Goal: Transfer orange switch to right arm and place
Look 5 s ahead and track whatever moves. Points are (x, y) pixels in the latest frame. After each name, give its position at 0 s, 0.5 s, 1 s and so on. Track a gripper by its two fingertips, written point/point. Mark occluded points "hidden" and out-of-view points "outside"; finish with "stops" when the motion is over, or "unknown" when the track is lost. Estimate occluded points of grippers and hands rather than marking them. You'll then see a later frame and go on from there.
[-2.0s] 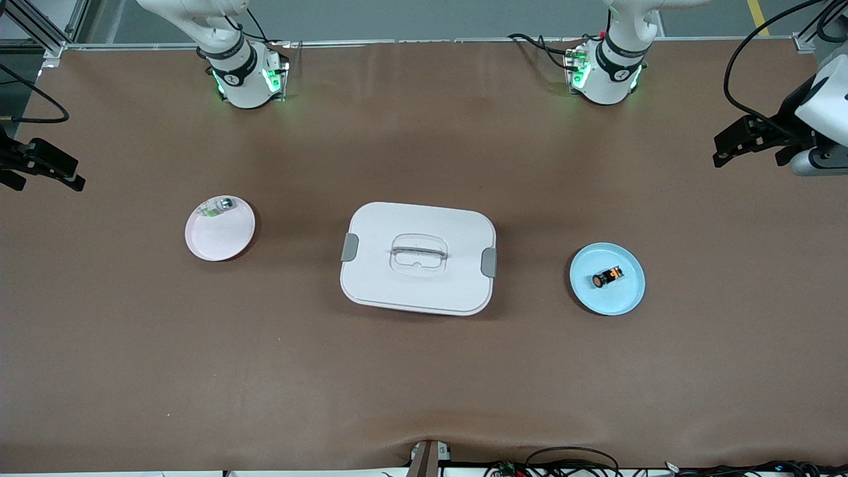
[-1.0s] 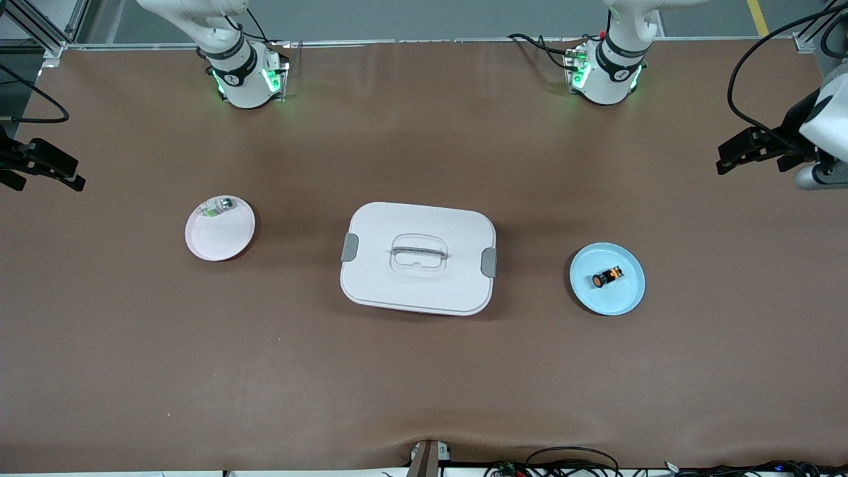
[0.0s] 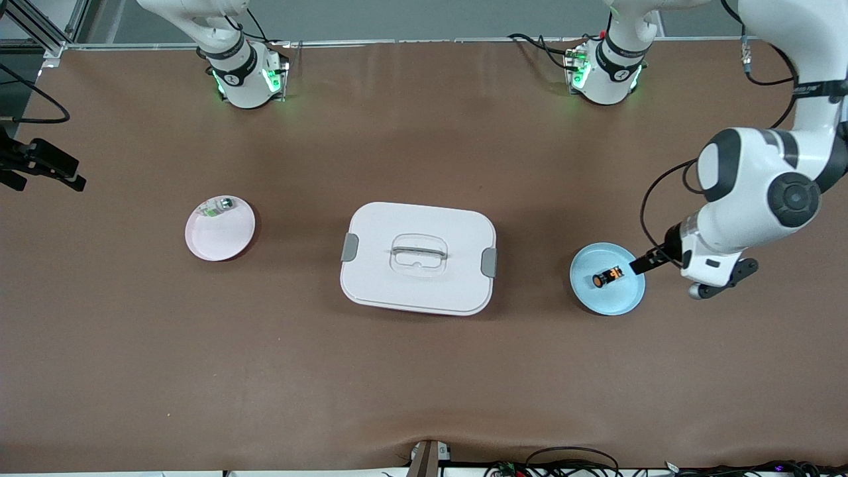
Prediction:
orange and black switch: (608, 277) (608, 277) (608, 277) (607, 277) (603, 279) (598, 285) (583, 285) (557, 277) (509, 246) (458, 211) (420, 187)
robot's left gripper: (635, 267)/(667, 249) (611, 280)/(642, 265) (600, 282)/(630, 269) (596, 287)/(625, 274) (594, 287)/(618, 277) (590, 293)/(613, 284) (578, 295)/(604, 286) (547, 285)/(573, 275) (487, 256)/(512, 242) (433, 214)/(458, 200) (404, 188)/(430, 174)
robot's right gripper: (26, 186)/(82, 186) (27, 186)/(82, 186) (27, 186)/(82, 186) (27, 186)/(82, 186) (27, 186)/(82, 186) (17, 185)/(72, 186) (21, 184)/(77, 185) (85, 178)/(140, 171) (163, 161)/(215, 155) (254, 163)/(298, 158) (299, 158)/(328, 151)

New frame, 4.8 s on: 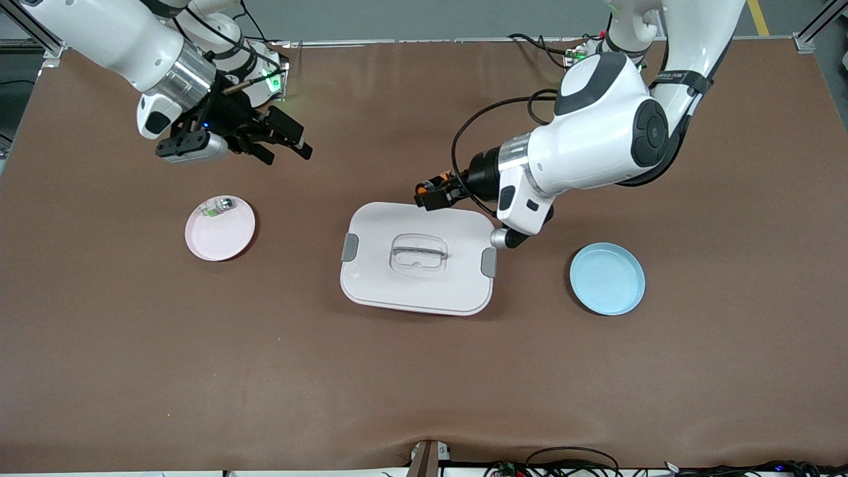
orange and black switch: (431, 192) (408, 182) (386, 172) (364, 163) (360, 161) (359, 160) (359, 160) (359, 161) (336, 165) (287, 171) (242, 189)
robot's left gripper: (418, 201)/(443, 186) (392, 180)/(418, 165) (361, 178)/(386, 162) (351, 171)/(376, 154) (348, 169)/(372, 150) (348, 170)/(372, 151) (348, 170)/(372, 151) (348, 170)/(371, 151) (360, 186)/(394, 165) (458, 252)/(492, 234) (601, 285)/(642, 269)
robot's right gripper: (273, 161)/(309, 155) (328, 153)/(352, 145) (350, 140)/(370, 136) (349, 149)/(376, 145) (351, 154)/(377, 152) (356, 157)/(378, 156) (365, 160)/(377, 160) (365, 160)/(376, 160) (363, 160)/(375, 160) (290, 172)/(306, 167) (226, 184)/(243, 175)

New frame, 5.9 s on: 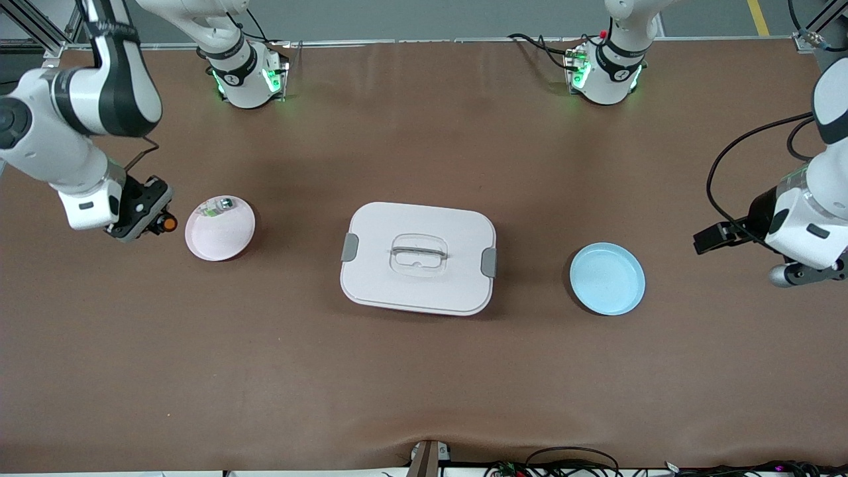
orange and black switch: (163, 221) (179, 230) (197, 235) (209, 236) (216, 236) stops
robot's left gripper: (700, 248)/(751, 237) (731, 231)/(785, 224) (711, 218)/(769, 212) (724, 188)/(780, 182) (718, 172)/(773, 166) (717, 173)/(771, 167) (717, 168)/(772, 162) (720, 158)/(776, 152) (726, 159)/(782, 154) (736, 160)/(791, 154) (736, 160)/(791, 154)
robot's right gripper: (156, 231)/(168, 217) (173, 243)/(181, 229) (187, 244)/(194, 230) (201, 243)/(207, 229) (208, 243)/(214, 229) (211, 242)/(216, 229) (212, 242)/(218, 229) (213, 243)/(219, 230) (204, 254)/(219, 224) (194, 259)/(212, 230) (186, 250)/(215, 228)

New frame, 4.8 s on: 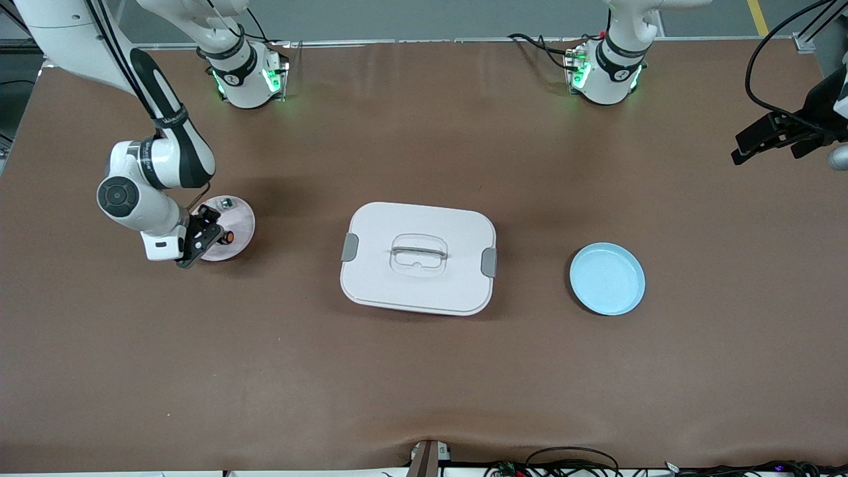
robot's left gripper: (736, 160)/(791, 154) (736, 160)/(791, 154) (735, 160)/(789, 154) (724, 157)/(779, 154) stops
robot's right gripper: (189, 251)/(214, 226) (180, 244)/(215, 237) (165, 247)/(203, 242) (145, 241)/(185, 239) (115, 234)/(159, 233) (89, 225)/(137, 225) (87, 224)/(135, 223) (67, 212)/(118, 213) (51, 199)/(104, 200) (34, 180)/(90, 181) (34, 180)/(90, 181)

